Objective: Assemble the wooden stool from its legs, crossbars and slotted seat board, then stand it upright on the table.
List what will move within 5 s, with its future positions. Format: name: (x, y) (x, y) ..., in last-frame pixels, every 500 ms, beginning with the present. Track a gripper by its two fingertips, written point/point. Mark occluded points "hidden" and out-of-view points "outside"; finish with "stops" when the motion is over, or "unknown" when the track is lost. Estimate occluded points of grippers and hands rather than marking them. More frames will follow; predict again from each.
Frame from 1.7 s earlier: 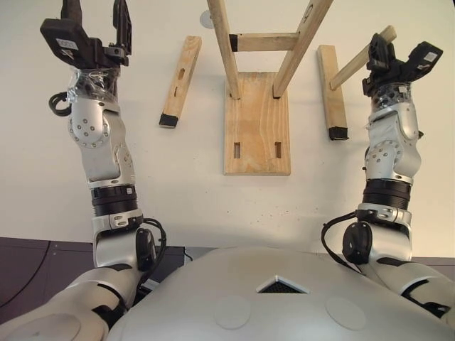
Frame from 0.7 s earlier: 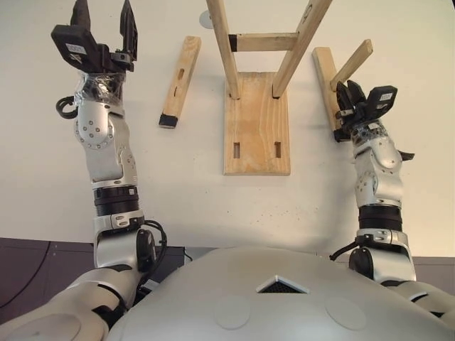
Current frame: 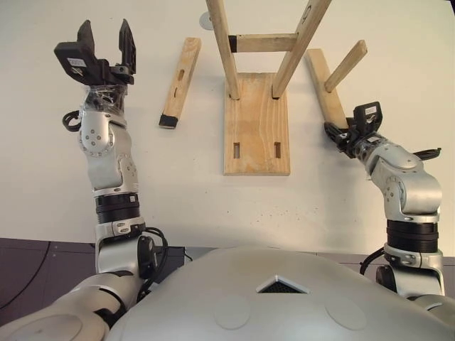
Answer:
wooden leg with crossbar: (333, 85) hidden hidden hidden hidden (227, 57) (219, 101) (225, 118) (233, 123) (231, 123) (229, 122)
left gripper: (88, 19)/(124, 18) (160, 10)/(199, 9) (231, 0)/(274, 0) (227, 15)/(264, 22) (223, 30)/(255, 43) (221, 53)/(245, 72) (228, 100)/(236, 124) (236, 116)/(239, 141) (242, 121)/(244, 145) (216, 115)/(224, 144) (179, 109)/(196, 130)
right gripper: (325, 123)/(348, 118) outside outside outside outside (306, 102)/(312, 79) (308, 110)/(316, 90) (307, 114)/(316, 93) (305, 117)/(315, 97) (305, 123)/(313, 102) (305, 128)/(311, 106)

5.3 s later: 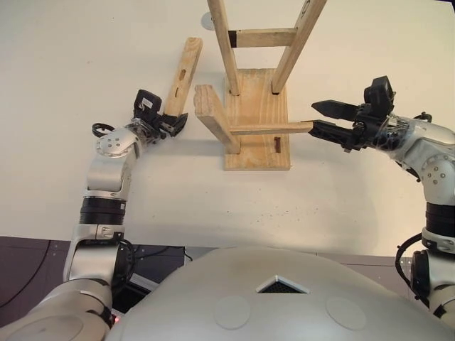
slotted wooden seat board: (256, 119) (256, 119) (256, 119) (256, 119) (256, 119) (255, 119) (254, 120) (249, 117) (244, 115) stops
wooden leg with crossbar: (230, 122) (229, 122) (228, 122) (228, 122) (228, 122) (228, 122) (227, 121) (219, 118) (212, 114) (211, 112) (210, 109)
wooden leg with slot: (181, 82) hidden hidden hidden hidden hidden (322, 85) (320, 98) (318, 110) (313, 108) (309, 105)
left gripper: (163, 112)/(188, 113) outside outside (198, 0)/(229, 0) (201, 2)/(228, 2) (177, 10)/(195, 11) (158, 18)/(170, 20) (161, 24)/(173, 27) (164, 31)/(177, 34) (169, 35)/(185, 37) (175, 38)/(193, 40)
right gripper: (305, 127)/(311, 105) outside outside outside outside outside (296, 105)/(303, 85) (295, 119)/(300, 96) (294, 132)/(297, 107) (295, 141)/(297, 121) (296, 151)/(298, 136)

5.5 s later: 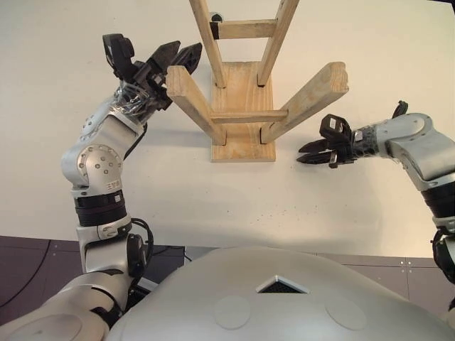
slotted wooden seat board: (243, 112) (241, 112) (238, 112) (237, 114) (241, 127) (243, 134) (243, 135) (243, 137) (248, 140) (253, 142) (257, 144)
wooden leg with crossbar: (210, 107) (243, 105) (292, 102) (293, 105) (306, 120) (313, 129) (313, 129) (313, 130) (308, 109) (302, 82) (296, 60)
wooden leg with slot: (304, 103) (305, 81) (306, 47) (305, 48) (309, 54) (313, 57) (311, 57) (309, 58) (299, 71) (288, 87) (279, 100)
left gripper: (180, 41)/(201, 43) (201, 85)/(224, 98) (203, 98)/(221, 118) (161, 87)/(179, 104) (175, 116)/(192, 139) (179, 125)/(201, 155) (187, 129)/(206, 155) (194, 138)/(204, 152) (197, 129)/(201, 139) (199, 114)/(197, 123) (200, 106)/(195, 116)
right gripper: (296, 160)/(298, 151) (283, 149)/(285, 132) (293, 124)/(299, 108) (290, 136)/(301, 120) (312, 139)/(321, 114) (304, 152)/(315, 119) (287, 160)/(299, 132) (285, 159)/(295, 142) (287, 139)/(296, 134) (291, 115)/(300, 121) (295, 101)/(303, 112)

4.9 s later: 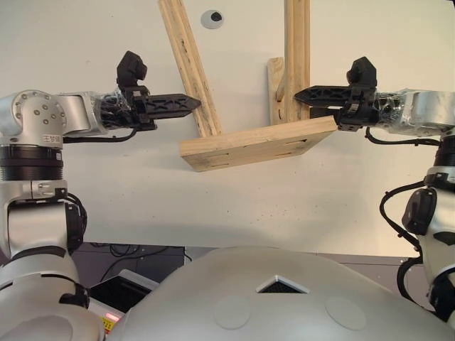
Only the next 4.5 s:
slotted wooden seat board: (257, 144) (257, 144) (257, 144) (260, 149) (264, 157) (258, 131) (237, 55) (218, 21) (199, 14) (188, 10)
wooden leg with crossbar: (296, 60) (296, 60) (295, 60) (300, 64) (309, 70) (314, 74) hidden hidden hidden hidden
wooden leg with slot: (279, 99) (278, 100) (278, 100) (281, 108) (287, 121) (289, 116) (286, 81) (276, 68) (260, 70) (250, 71)
left gripper: (201, 103)/(193, 111) (197, 118)/(199, 138) (194, 133)/(205, 165) (192, 143)/(206, 176) (193, 150)/(205, 175) (183, 120)/(192, 135) (156, 34)/(161, 39) (128, 0)/(133, 1) (98, 0)/(105, 3) (80, 0)/(89, 4)
right gripper: (294, 96)/(302, 112) (297, 120)/(305, 114) (299, 143)/(307, 116) (306, 158)/(315, 126) (316, 166)/(327, 142) (319, 133)/(329, 117) (315, 38)/(318, 33) (317, 0)/(316, 4) (323, 0)/(323, 10) (327, 0)/(326, 14)

